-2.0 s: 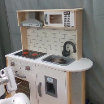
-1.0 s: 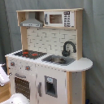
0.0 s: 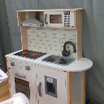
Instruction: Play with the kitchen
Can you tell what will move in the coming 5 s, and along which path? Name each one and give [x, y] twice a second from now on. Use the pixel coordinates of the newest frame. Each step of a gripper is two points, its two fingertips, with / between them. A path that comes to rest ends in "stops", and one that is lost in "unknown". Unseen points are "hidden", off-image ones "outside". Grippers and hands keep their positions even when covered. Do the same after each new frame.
gripper: [2, 65]/[8, 70] [4, 65]/[10, 71] [6, 65]/[12, 70] [9, 62]/[15, 68] [10, 61]/[15, 66] [13, 64]/[13, 64] [13, 64]/[13, 64] [13, 64]/[13, 64] [13, 64]/[13, 64] [11, 64]/[15, 64] [8, 64]/[15, 65]

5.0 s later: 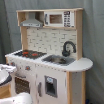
gripper: [8, 64]/[15, 65] [3, 66]/[10, 67] [2, 67]/[10, 69] [3, 68]/[10, 71] [5, 68]/[12, 73] [6, 69]/[13, 75] [9, 69]/[16, 76] [13, 67]/[19, 75] [17, 66]/[23, 74] [23, 66]/[28, 74] [26, 65]/[31, 74]

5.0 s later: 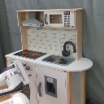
gripper: [26, 65]/[31, 74] [28, 65]/[32, 74] [26, 64]/[31, 72] [26, 64]/[31, 72] [28, 68]/[28, 68] stops

